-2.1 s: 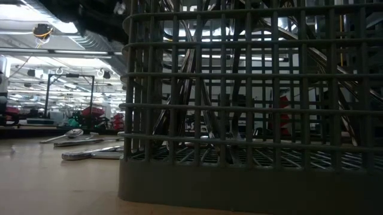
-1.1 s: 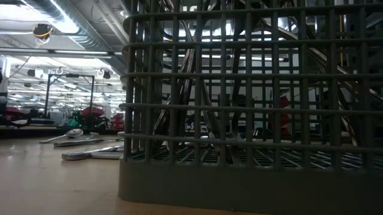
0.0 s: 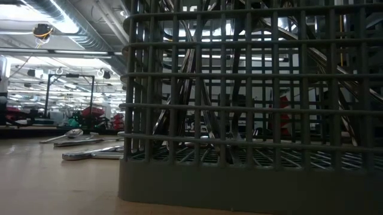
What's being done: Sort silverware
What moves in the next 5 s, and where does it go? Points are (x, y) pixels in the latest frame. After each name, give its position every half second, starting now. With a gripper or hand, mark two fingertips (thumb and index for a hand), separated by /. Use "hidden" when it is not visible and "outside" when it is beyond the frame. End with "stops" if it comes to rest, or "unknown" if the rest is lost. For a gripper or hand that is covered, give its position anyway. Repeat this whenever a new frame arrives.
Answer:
robot's left gripper: outside outside outside outside outside (171, 20)/(168, 19) (153, 67)/(153, 63) (98, 109)/(101, 107) (93, 121)/(97, 119) (98, 131)/(104, 129) (94, 142)/(101, 141)
robot's right gripper: (235, 27)/(234, 30) (235, 27)/(234, 31) (235, 27)/(234, 31) (236, 27)/(235, 31) (232, 34)/(231, 37) (245, 69)/(243, 71) (248, 78)/(246, 80) stops

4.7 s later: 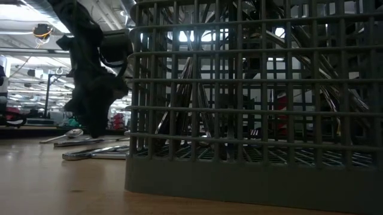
silver table knife: (85, 142) (85, 142) (77, 142) (69, 142) (69, 142) (72, 142) (73, 142) (76, 142) (77, 142) (75, 141) (73, 136)
robot's left gripper: (95, 136)/(101, 134) (93, 143)/(99, 143) (80, 144)/(83, 144) (80, 144)/(81, 144) (93, 137)/(94, 137) (97, 135)/(97, 135) (97, 134)/(99, 134) (102, 137)/(105, 137) (92, 145)/(94, 146) (96, 141)/(97, 141) (100, 135)/(101, 134)

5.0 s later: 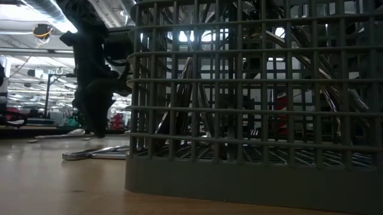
silver table knife: (73, 136) (94, 119) hidden hidden hidden hidden hidden hidden hidden hidden hidden
human hand on the left: outside (13, 6)/(26, 5) (46, 21)/(56, 20) (58, 38)/(66, 36) (63, 55)/(69, 57) outside outside outside outside outside outside
robot's left gripper: (100, 135)/(101, 134) (120, 113)/(121, 112) (156, 65)/(157, 63) (172, 29)/(172, 26) outside outside outside outside outside outside outside
robot's right gripper: (246, 78)/(245, 80) (246, 78)/(245, 80) (245, 77)/(245, 79) (248, 73)/(247, 76) (245, 62)/(242, 66) (245, 12)/(240, 17) outside outside outside outside outside

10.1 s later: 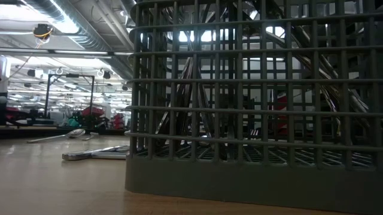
robot's left gripper: outside outside outside outside outside outside (156, 17)/(156, 14) (135, 67)/(135, 66) (139, 91)/(141, 90) (143, 109)/(144, 108) (144, 130)/(146, 130)

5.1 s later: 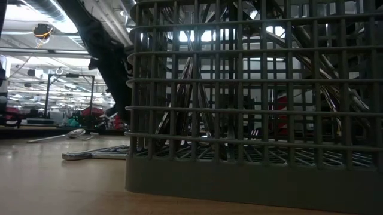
robot's left gripper: (142, 133)/(145, 133) (146, 137)/(153, 135) (147, 140)/(150, 140) (149, 137)/(150, 137) (161, 107)/(161, 107) (175, 37)/(175, 37) outside outside outside outside outside

